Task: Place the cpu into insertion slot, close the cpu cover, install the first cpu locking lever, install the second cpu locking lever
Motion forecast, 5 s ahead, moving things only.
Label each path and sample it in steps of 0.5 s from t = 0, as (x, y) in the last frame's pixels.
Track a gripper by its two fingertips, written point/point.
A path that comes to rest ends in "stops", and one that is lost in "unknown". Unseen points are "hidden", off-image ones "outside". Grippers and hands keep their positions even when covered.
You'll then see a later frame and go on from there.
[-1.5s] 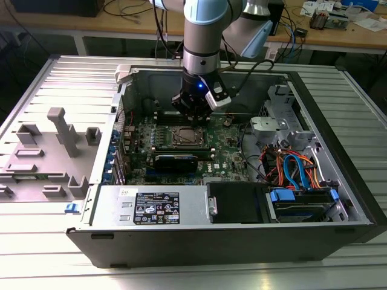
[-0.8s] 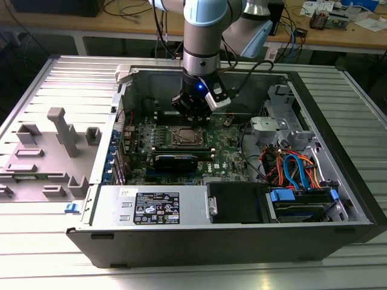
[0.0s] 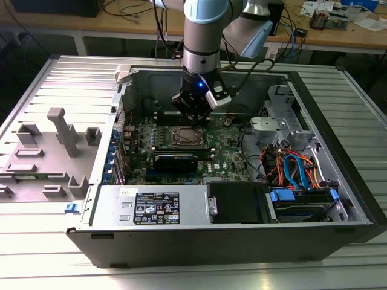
gripper: (194, 125)/(194, 125) (194, 126)/(194, 126) (194, 127)/(194, 127) (194, 127)/(194, 127) (194, 127)/(194, 127) (195, 129)/(194, 129) (195, 131)/(195, 131) (195, 132)/(195, 132) (195, 130)/(195, 130) (195, 131)/(195, 131) (196, 135)/(195, 135)

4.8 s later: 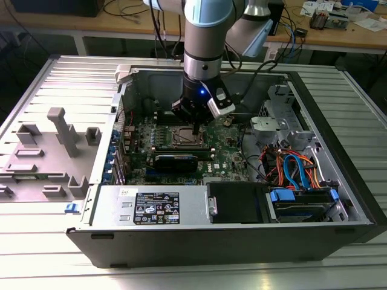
gripper: (195, 133)/(195, 133) (196, 134)/(195, 134) (196, 131)/(196, 131) (196, 131)/(196, 131) (196, 131)/(196, 131) (196, 132)/(196, 132) (196, 135)/(196, 135) (197, 135)/(196, 135) (196, 138)/(195, 138) (192, 139)/(192, 139) (186, 139)/(186, 139)

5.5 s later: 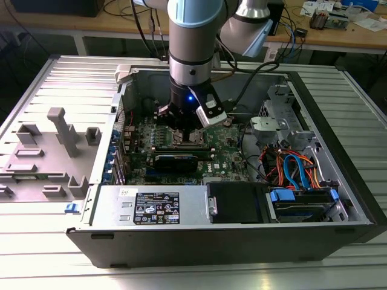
gripper: (186, 139)/(186, 139) (186, 139)/(186, 139) (186, 139)/(186, 139) (185, 140)/(184, 140) (182, 141)/(182, 141) (179, 141)/(178, 141) stops

